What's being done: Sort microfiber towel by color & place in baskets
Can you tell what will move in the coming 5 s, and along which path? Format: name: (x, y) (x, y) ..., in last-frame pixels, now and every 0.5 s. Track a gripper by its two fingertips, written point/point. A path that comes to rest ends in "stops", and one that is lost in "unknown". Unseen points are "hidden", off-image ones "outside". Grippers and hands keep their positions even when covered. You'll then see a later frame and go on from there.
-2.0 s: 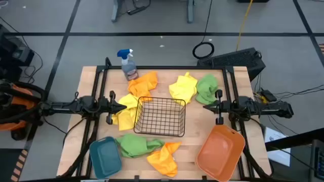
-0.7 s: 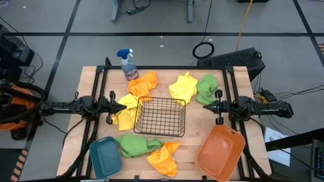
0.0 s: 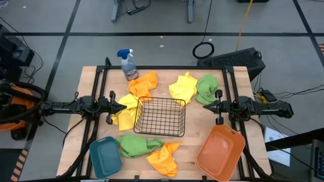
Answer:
robot's left gripper: (127, 107)/(127, 108) (127, 107)/(127, 108) (127, 107)/(127, 108) (127, 107)/(127, 108) (123, 105)/(123, 105) (113, 93)/(113, 93) (118, 96)/(118, 97) (125, 95)/(125, 96) (131, 98)/(131, 100) (135, 94)/(135, 99) (137, 95)/(137, 100)
robot's right gripper: (203, 107)/(203, 107) (203, 107)/(203, 107) (203, 107)/(203, 107) (203, 107)/(203, 107) (203, 107)/(203, 107) (203, 107)/(203, 107) (203, 107)/(203, 107) (203, 107)/(203, 107) (207, 97)/(207, 97) (214, 90)/(214, 90) (192, 95)/(192, 95)

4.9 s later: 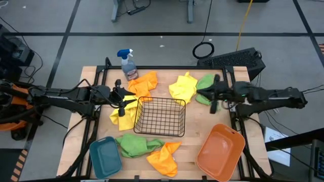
yellow microfiber towel: (126, 112) (126, 112) (126, 112) (126, 112) (126, 112) (124, 110) (122, 108) (123, 107) (125, 102) (133, 108) (141, 122)
robot's left gripper: (136, 94)/(137, 100) (135, 99)/(136, 103) (126, 104)/(127, 108) (125, 103)/(128, 110) (125, 104)/(129, 112) (126, 107)/(128, 112) (125, 105)/(125, 106) (123, 103)/(123, 104) (120, 101)/(120, 101) (128, 105)/(128, 106) (135, 121)/(135, 121)
robot's right gripper: (196, 91)/(196, 91) (184, 102)/(184, 102) (186, 106)/(186, 106) (188, 111)/(188, 111) (186, 116)/(186, 116) (186, 117)/(186, 117) (185, 117)/(185, 117) (184, 118)/(184, 118) (177, 124)/(177, 124) (158, 121)/(158, 121) (147, 135)/(150, 128)

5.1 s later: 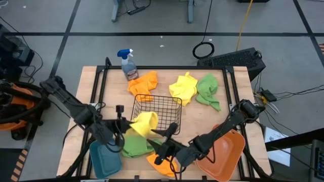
yellow microfiber towel: (143, 125) (146, 128) (145, 130) (146, 130) (153, 133) (172, 135) (207, 135) (215, 144) (215, 150) (216, 151) (217, 159)
robot's left gripper: (137, 124)/(137, 125) (145, 129)/(145, 130) (146, 137)/(146, 138) (146, 133)/(145, 137) (143, 124)/(142, 134) (141, 126)/(141, 136) (144, 123)/(144, 133) (145, 125)/(145, 135) stops
robot's right gripper: (147, 138)/(151, 129) (144, 133)/(149, 121) (141, 134)/(144, 124) (143, 130)/(143, 129) (151, 130)/(152, 130) (172, 135)/(172, 134) (210, 137)/(211, 136) (219, 145)/(220, 144) (219, 149)/(219, 148) (219, 152)/(222, 148) (219, 169)/(225, 161)

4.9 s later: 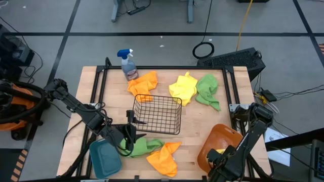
yellow microfiber towel: (183, 88) (183, 88) (183, 88) (183, 88) (183, 88) (183, 88) (183, 88) (183, 88) (183, 88) (184, 88) (186, 95)
robot's right gripper: (220, 167)/(225, 160) (219, 172)/(224, 165) (218, 167)/(218, 167) (223, 164)/(224, 164) (195, 133)/(195, 133) (186, 99)/(187, 98) (186, 91)/(190, 88) (185, 100)/(189, 94) (185, 102)/(189, 95) (188, 100)/(188, 99) (190, 98)/(190, 98)

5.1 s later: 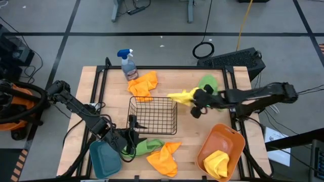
yellow microfiber towel: (187, 97) (182, 114) (172, 127) (164, 129) (158, 131) (158, 129) (158, 129) (159, 125) (161, 124) (163, 126) (171, 123)
robot's left gripper: (148, 128)/(147, 138) (151, 123)/(151, 133) (152, 120)/(152, 130) (156, 128)/(156, 140) (158, 127)/(158, 139) (157, 122)/(158, 131) (158, 122)/(158, 122) (161, 118)/(161, 119) (161, 118)/(161, 121) (147, 118)/(146, 131) (148, 122)/(147, 135)
robot's right gripper: (190, 100)/(190, 100) (189, 116)/(189, 115) (179, 125)/(179, 125) (170, 130)/(170, 129) (162, 121)/(162, 120) (161, 125)/(161, 123) (162, 136)/(164, 124) (161, 132)/(166, 118) (161, 124)/(163, 118) (165, 125)/(166, 124) (176, 121)/(176, 120)

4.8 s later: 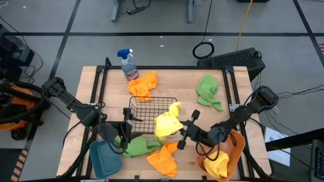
yellow microfiber towel: (168, 123) (176, 123) (177, 121) (175, 123) (173, 125) (171, 126) (169, 124) (167, 124) (168, 125) (177, 129) (195, 138)
robot's left gripper: (144, 121)/(142, 134) (158, 128)/(157, 140) (162, 129)/(163, 141) (165, 122)/(167, 138) (167, 124)/(168, 129) (163, 125)/(163, 125) (166, 124)/(166, 125) (166, 125)/(166, 125) (166, 124)/(166, 128) (152, 123)/(153, 133) (148, 120)/(150, 130)
robot's right gripper: (171, 121)/(172, 121) (179, 121)/(180, 120) (180, 119)/(181, 119) (180, 119)/(181, 119) (180, 120)/(180, 119) (175, 127)/(177, 124) (167, 130)/(171, 117) (166, 126)/(169, 117) (167, 123)/(168, 122) (178, 124)/(178, 124) (199, 140)/(199, 140)

